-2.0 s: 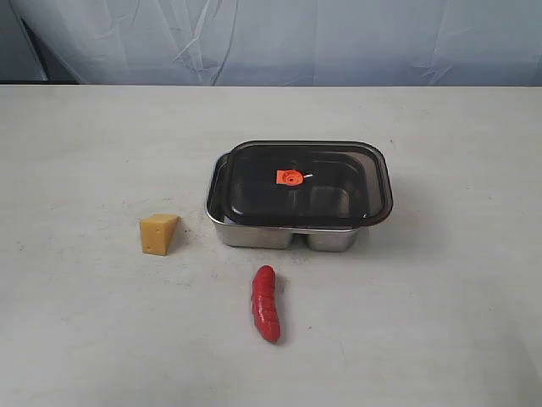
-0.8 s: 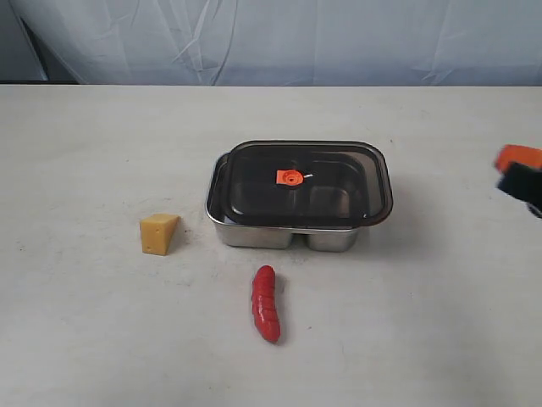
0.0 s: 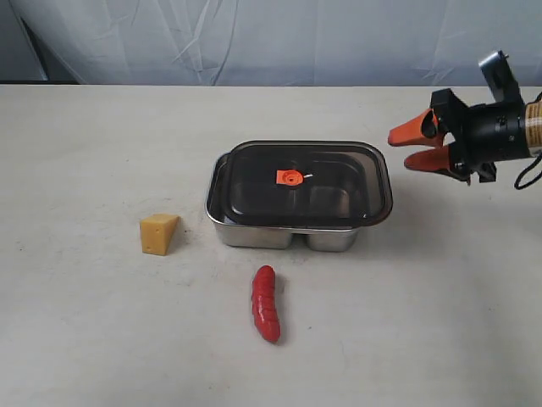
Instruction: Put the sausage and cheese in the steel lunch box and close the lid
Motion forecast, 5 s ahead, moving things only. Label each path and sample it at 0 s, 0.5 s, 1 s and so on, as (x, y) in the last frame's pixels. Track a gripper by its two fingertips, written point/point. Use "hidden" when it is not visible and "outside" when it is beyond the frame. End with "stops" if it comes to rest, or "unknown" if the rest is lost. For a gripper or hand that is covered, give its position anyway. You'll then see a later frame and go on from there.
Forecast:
dark transparent lid with orange valve: (307, 183) (306, 184) (294, 181) (301, 165) (305, 130) (310, 96) (314, 61) (410, 22) (502, 84) (502, 155) (478, 230)
steel two-compartment lunch box: (288, 199) (288, 199) (284, 198) (290, 187) (287, 190) (284, 193) stops
robot's right gripper: (388, 139)/(408, 162) (350, 189)/(370, 212) (353, 181)/(361, 192) (359, 155)/(365, 163) (357, 173)/(363, 182) (354, 180)/(360, 189) (373, 48)/(377, 54) outside outside (516, 297)/(520, 281) (476, 321)/(486, 296)

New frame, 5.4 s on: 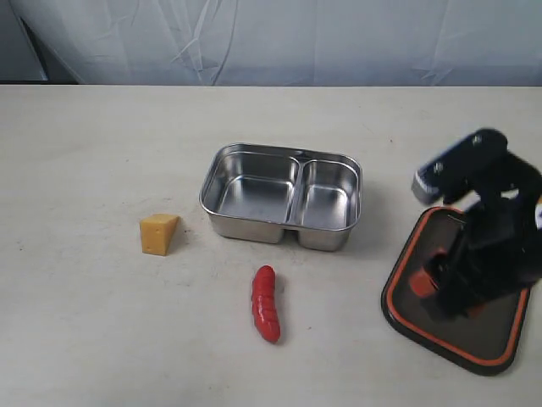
red sausage: (265, 304) (265, 304) (265, 304) (280, 309) (347, 184) (332, 182) (316, 180) (316, 171) (282, 161) (260, 181) (252, 190)
robot's right gripper: (413, 287)/(455, 248) (254, 311)/(297, 287) (246, 312)/(285, 296) (262, 317)/(287, 304) (327, 191)/(353, 184) (302, 180)/(325, 174) (301, 181)/(323, 174) (300, 172)/(323, 165) (265, 160)/(287, 154) (244, 192)/(279, 179) (151, 175)/(195, 160)

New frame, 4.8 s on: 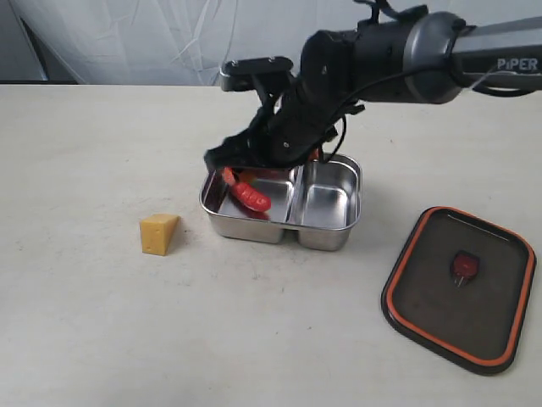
dark transparent lid with orange valve: (459, 289) (459, 289) (459, 289) (459, 289) (459, 289) (459, 289) (459, 289) (459, 289) (459, 289) (454, 283) (442, 267)
red sausage: (246, 192) (261, 187) stops
yellow cheese wedge: (158, 234) (158, 234) (158, 234) (159, 233) (160, 232) (234, 213) (308, 193) (332, 198) (326, 211) stops
robot's right gripper: (224, 179)/(265, 167) (103, 232)/(148, 212) (117, 222)/(163, 207) (128, 239)/(170, 227) (144, 242)/(176, 231) (256, 137)/(287, 122) (327, 194)/(358, 187) (317, 197)/(352, 188) (386, 261)/(443, 240) (371, 318)/(403, 306) (362, 303)/(376, 298)

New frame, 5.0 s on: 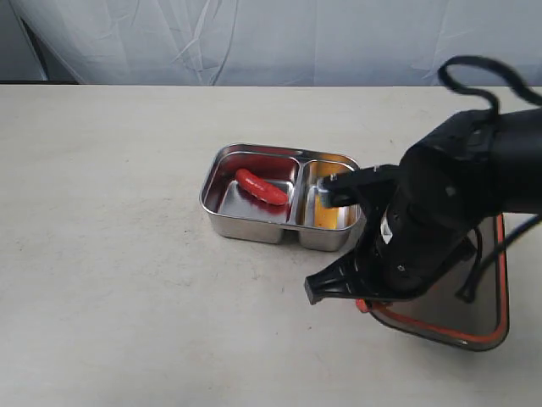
dark transparent lid with orange valve: (442, 267) (388, 199) (272, 169) (156, 139) (94, 127) (82, 117) (26, 81) (23, 108) (35, 153) (39, 164) (38, 163)
robot's left gripper: outside outside outside outside (22, 259)/(24, 260) outside/(3, 241) outside outside outside outside outside
robot's right gripper: (362, 303)/(376, 298) (309, 246)/(324, 240) (197, 238)/(216, 228) (43, 210)/(69, 201) outside outside outside/(9, 181) (185, 147)/(245, 148) (171, 137)/(191, 159) (154, 116)/(171, 144) (97, 105)/(119, 134)

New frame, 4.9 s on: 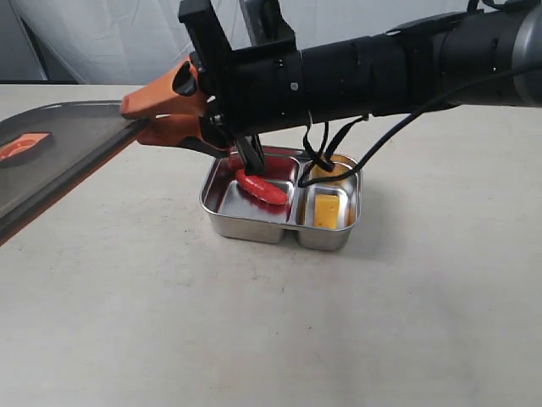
dark transparent lid with orange valve: (38, 163) (36, 165) (34, 168) (40, 182) (60, 213) (61, 221) (61, 222) (69, 239) (76, 220) (82, 217) (148, 168)
robot's right gripper: (115, 102)/(134, 131) (93, 124)/(115, 149) (88, 122)/(108, 142) (88, 104)/(110, 121) (120, 162)/(161, 172) (140, 231)/(203, 216) (140, 244)/(202, 230) (134, 206)/(213, 219) (109, 180)/(137, 203) (124, 169)/(155, 186) (187, 152)/(198, 157)

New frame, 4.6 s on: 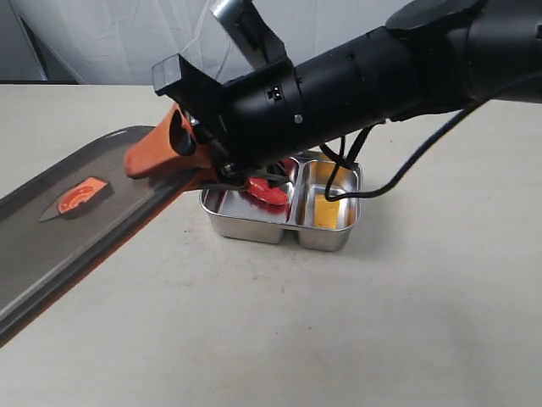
dark transparent lid with orange valve: (83, 216) (158, 160) (218, 110) (185, 96) (151, 81) (127, 85) (112, 104) (97, 123) (85, 141) (65, 152) (46, 161)
robot's left gripper: outside outside outside outside outside (19, 120)/(62, 189) (60, 123)/(76, 161) (74, 143)/(79, 162) (63, 160)/(65, 177) outside outside
robot's right gripper: (133, 168)/(163, 183) (191, 145)/(202, 149) (265, 80)/(275, 87) (293, 83)/(302, 92) (209, 35)/(218, 48) (143, 45)/(154, 60) (95, 95)/(110, 108) (165, 131)/(208, 157) (190, 134)/(249, 153) (297, 136)/(322, 152) (195, 151)/(195, 151)

